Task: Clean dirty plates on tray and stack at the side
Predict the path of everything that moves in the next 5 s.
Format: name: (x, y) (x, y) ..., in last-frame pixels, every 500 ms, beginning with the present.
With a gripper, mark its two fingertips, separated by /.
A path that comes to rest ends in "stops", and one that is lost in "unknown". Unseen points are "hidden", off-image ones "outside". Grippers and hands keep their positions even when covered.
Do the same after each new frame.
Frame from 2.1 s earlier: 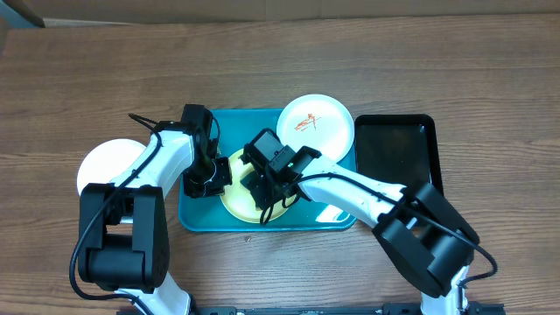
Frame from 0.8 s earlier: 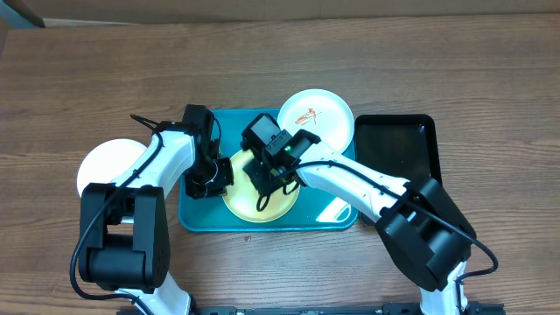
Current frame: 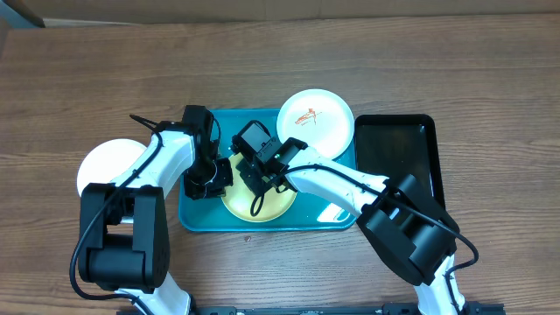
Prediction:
yellow plate: (258, 185) (263, 186) (245, 170) (252, 178) (260, 186) (267, 193) (268, 194) (268, 195) (258, 182) (246, 166) (233, 149)
green and yellow sponge: (250, 176) (285, 181) (307, 149) (299, 160) (291, 171) (283, 182) (289, 179) (296, 176) (319, 177) (346, 179) (373, 181)
robot's left gripper: (223, 196)/(223, 196) (225, 197)/(225, 197) (205, 176)/(205, 176) (196, 170)/(197, 170) (226, 193)/(227, 193) (228, 193)/(228, 193) (230, 194)/(230, 194) (230, 195)/(231, 195) (217, 192)/(217, 192) (189, 153)/(189, 153) (187, 139)/(187, 139)
robot's right gripper: (260, 175)/(261, 175) (290, 180)/(290, 180) (313, 145)/(313, 145) (349, 145)/(349, 145) (292, 166)/(292, 166) (283, 181)/(283, 180) (292, 192)/(292, 192) (296, 180)/(296, 180) (357, 148)/(358, 148) (384, 177)/(384, 177) (379, 179)/(382, 179)

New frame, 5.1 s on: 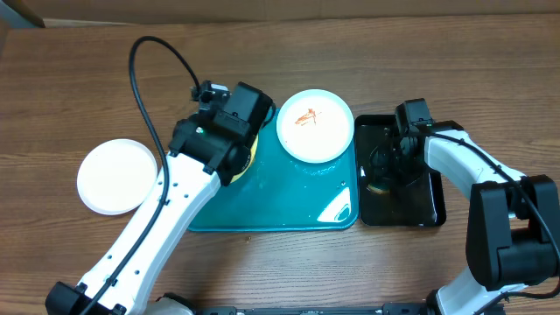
yellow plate: (230, 146) (223, 128) (220, 124) (220, 124) (221, 125) (214, 129) (195, 140) (168, 150) (123, 158) (120, 167) (117, 176)
green and yellow sponge: (379, 181) (379, 182) (379, 182) (382, 182) (385, 182) (386, 183) (384, 184) (383, 183) (390, 169) (400, 158) (409, 163)
robot's left gripper: (189, 137)/(189, 137) (197, 127)/(197, 127) (187, 120)/(187, 120) (185, 118)/(185, 118) (191, 122)/(192, 122) (193, 123)/(193, 123) (182, 128)/(182, 128) (124, 155)/(124, 155) (74, 178)/(74, 178) (85, 191)/(85, 190) (89, 194)/(112, 168)
robot's right gripper: (379, 179)/(382, 179) (379, 179)/(382, 180) (379, 179)/(379, 179) (369, 177)/(382, 180) (385, 185)/(386, 185) (388, 184)/(389, 184) (387, 185)/(388, 185) (385, 180)/(386, 180) (392, 169)/(392, 169) (403, 163)/(404, 163) (413, 166)/(413, 166)

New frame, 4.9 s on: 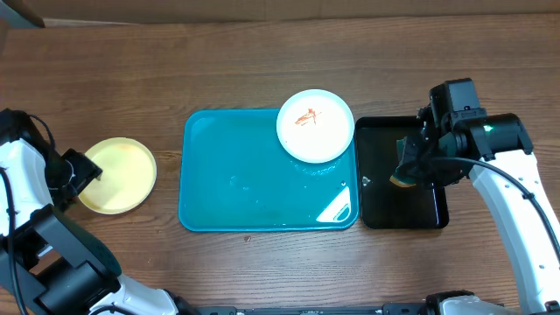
white plate: (315, 126) (315, 126) (315, 126) (314, 129) (294, 159) (290, 170) (291, 171) (292, 171) (294, 172) (300, 174) (305, 176)
green and yellow sponge: (405, 164) (425, 159) (424, 160) (423, 161) (423, 161) (406, 164) (390, 185) (386, 181) (376, 171) (352, 163) (329, 155)
robot's left gripper: (80, 201)/(101, 178) (177, 127)/(210, 119) (264, 135)/(295, 138) (276, 157)/(301, 157) (254, 177)/(263, 177) (252, 175)/(252, 175) (254, 175)/(254, 175) (254, 175)/(254, 175) (254, 175)/(255, 175) (255, 175)/(255, 175) (268, 175)/(269, 175)
robot's right gripper: (408, 168)/(408, 169) (427, 164)/(428, 164) (426, 164)/(426, 165) (426, 165)/(426, 165) (426, 165)/(426, 165) (411, 162)/(411, 163) (389, 189)/(389, 189) (391, 177)/(391, 177) (381, 180)/(381, 180) (385, 169)/(385, 169) (327, 152)/(327, 152)

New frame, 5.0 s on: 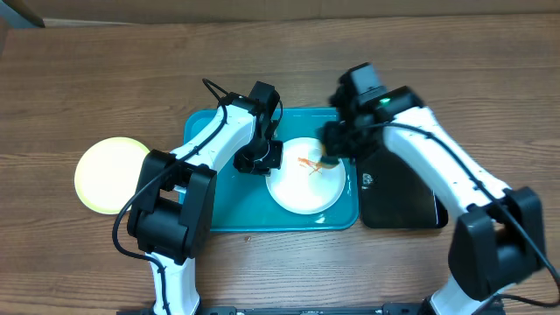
green and yellow sponge: (329, 155) (304, 166) (320, 174) (322, 178) (322, 181) (334, 177) (312, 177) (317, 188) (323, 190) (314, 187) (305, 184)
robot's right gripper: (327, 152)/(327, 152) (302, 163)/(302, 163) (322, 171)/(323, 171) (312, 181)/(312, 180) (325, 171)/(329, 170) (336, 175)/(339, 175) (302, 167)/(305, 166) (317, 194)/(319, 193) (341, 174)/(342, 174) (315, 157)/(318, 157) (299, 182)/(302, 181)

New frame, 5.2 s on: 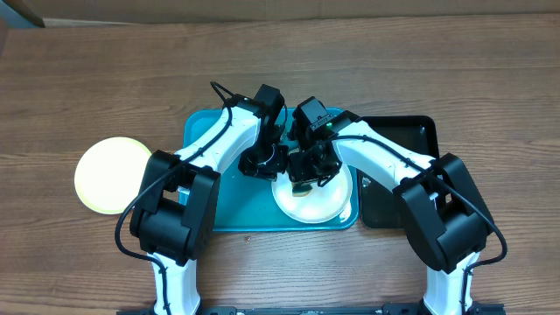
white plate: (312, 185) (312, 184) (313, 185) (317, 184) (317, 184) (307, 177) (278, 159) (247, 148) (233, 141) stops
green and yellow sponge: (301, 183) (299, 183) (298, 185) (307, 184) (326, 185) (343, 180) (366, 165) (396, 171) (394, 181) (394, 186) (390, 175)
robot's left gripper: (275, 180)/(275, 180) (275, 180)/(275, 180) (275, 180)/(275, 180) (279, 181)/(279, 181) (278, 182)/(278, 182) (274, 180)/(274, 180) (243, 156)/(243, 156) (210, 140)/(210, 140) (212, 123)/(212, 123) (220, 122)/(220, 122) (217, 125)/(217, 125)
robot's right gripper: (297, 181)/(301, 180) (299, 181)/(299, 181) (296, 181)/(297, 181) (314, 179)/(315, 179) (336, 181)/(336, 181) (345, 186)/(345, 186) (375, 150)/(375, 150) (400, 171)/(401, 171) (396, 179)/(396, 179) (399, 186)/(399, 186) (391, 174)/(395, 175)

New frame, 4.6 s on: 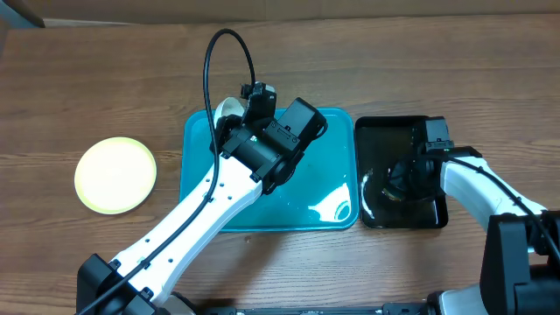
white plate: (235, 137) (234, 139) (238, 146) (238, 169) (233, 178) (232, 183) (232, 188) (232, 189) (233, 189) (247, 187) (252, 177)
green and yellow sponge: (394, 187) (389, 172) (383, 185) (386, 182) stops
robot's left gripper: (218, 124)/(218, 124) (217, 125)/(217, 125) (225, 133)/(226, 133) (212, 139)/(213, 139) (199, 155)/(216, 154) (200, 171)/(230, 168) (195, 187)/(225, 181) (192, 201)/(221, 194) (196, 215)/(222, 207) (213, 207)/(216, 206) (216, 189)/(216, 189)
robot's right gripper: (397, 185)/(398, 185) (391, 170)/(394, 171) (388, 185)/(389, 186) (389, 176)/(403, 180) (393, 169)/(410, 173) (395, 182)/(418, 186) (392, 194)/(422, 199) stops

